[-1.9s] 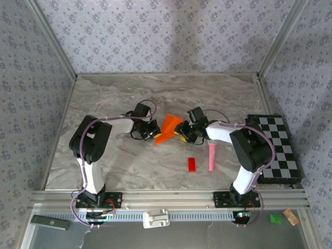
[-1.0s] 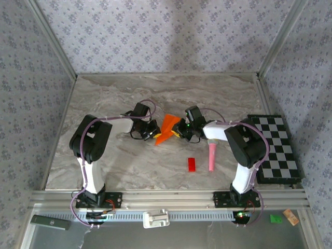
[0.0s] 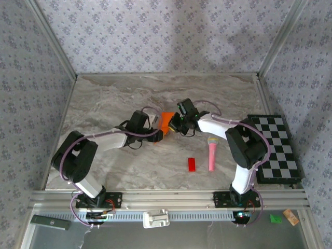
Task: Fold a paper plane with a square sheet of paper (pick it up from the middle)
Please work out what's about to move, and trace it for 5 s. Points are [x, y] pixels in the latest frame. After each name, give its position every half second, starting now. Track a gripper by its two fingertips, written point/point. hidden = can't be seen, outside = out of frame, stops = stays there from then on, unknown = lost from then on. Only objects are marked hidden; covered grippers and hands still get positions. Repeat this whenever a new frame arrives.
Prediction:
robot's right gripper: [170, 127]/[170, 127] [169, 126]/[170, 127] [170, 126]/[170, 126] [170, 126]/[170, 126] [169, 126]/[175, 131] [170, 121]/[178, 128] [173, 122]/[180, 129] [169, 120]/[176, 124] [162, 120]/[167, 123] [157, 120]/[162, 122] [159, 120]/[163, 122]

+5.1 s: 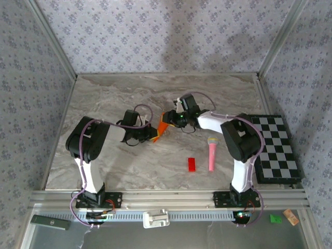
robot's right gripper: [162, 120]/[167, 122] [165, 125]/[171, 126] [163, 126]/[170, 126] [162, 126]/[170, 126] [166, 123]/[174, 124] [160, 124]/[163, 125] stops

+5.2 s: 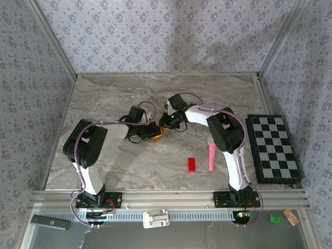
robot's left gripper: [162, 134]/[162, 134] [161, 135]/[161, 135] [161, 136]/[161, 136] [159, 140]/[159, 140] [151, 148]/[151, 148] [156, 137]/[156, 137] [157, 136]/[157, 136] [157, 136]/[157, 136] [156, 136]/[157, 136] [156, 136]/[156, 136] [140, 118]/[148, 114]
robot's right gripper: [160, 127]/[162, 127] [161, 127]/[162, 127] [161, 127]/[162, 127] [161, 127]/[163, 128] [161, 128]/[163, 128] [160, 130]/[161, 130] [160, 129]/[162, 130] [164, 128]/[165, 128] [171, 123]/[172, 124] [185, 116]/[186, 117] [178, 116]/[186, 119]

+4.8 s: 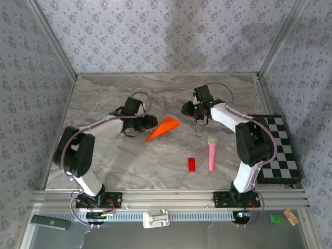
orange folded paper: [163, 128] [163, 128] [163, 128] [162, 128] [158, 126] [148, 124] [144, 125] [148, 127] [151, 130] stops
robot's left gripper: [152, 127]/[157, 124] [117, 124]/[131, 116] [110, 130]/[125, 121] [110, 129]/[125, 121] [108, 129]/[123, 121] [106, 133]/[118, 122] [114, 134]/[124, 123] [135, 136]/[142, 130] [144, 130]/[146, 129] [143, 129]/[143, 129] [141, 132]/[141, 131]
robot's right gripper: [183, 112]/[189, 114] [163, 120]/[174, 124] [162, 127]/[172, 131] [166, 129]/[171, 132] [168, 126]/[168, 126] [150, 118]/[151, 118] [156, 126]/[156, 126] [159, 127]/[159, 127] stops

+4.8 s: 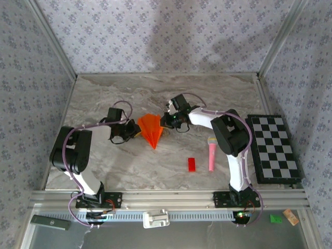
orange folded paper: [151, 129] [152, 130] [153, 131] [154, 131] [154, 132] [154, 132] [155, 132] [155, 132] [156, 129] [156, 114] [156, 110]
robot's left gripper: [141, 131]/[141, 131] [139, 132]/[141, 130] [144, 132]/[149, 130] [149, 137]/[153, 135] [152, 139]/[157, 137] [151, 140]/[161, 136] [152, 138]/[157, 137] [152, 138]/[155, 137] [154, 136]/[154, 136] [154, 117]/[154, 117] [152, 116]/[155, 115]
robot's right gripper: [161, 125]/[162, 125] [160, 126]/[161, 127] [160, 126]/[161, 127] [160, 127]/[161, 127] [160, 127]/[161, 127] [160, 127]/[161, 127] [160, 127]/[161, 128] [159, 123]/[166, 125] [165, 121]/[174, 124] [181, 115]/[192, 118] [183, 117]/[195, 119]

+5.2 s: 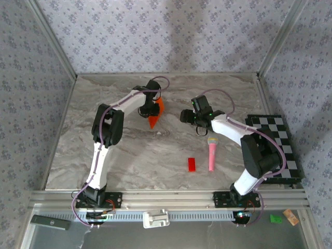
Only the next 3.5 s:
robot's left gripper: [151, 116]/[155, 116] [150, 116]/[156, 116] [148, 115]/[154, 114] [148, 113]/[155, 112] [134, 101]/[147, 98] [77, 121]/[95, 110] [78, 133]/[95, 125] [90, 123]/[108, 120]
robot's right gripper: [184, 117]/[195, 119] [183, 117]/[195, 119] [183, 117]/[195, 119] [183, 117]/[195, 119] [186, 110]/[201, 112] [221, 103]/[240, 109] [227, 121]/[245, 124] [223, 119]/[241, 120]

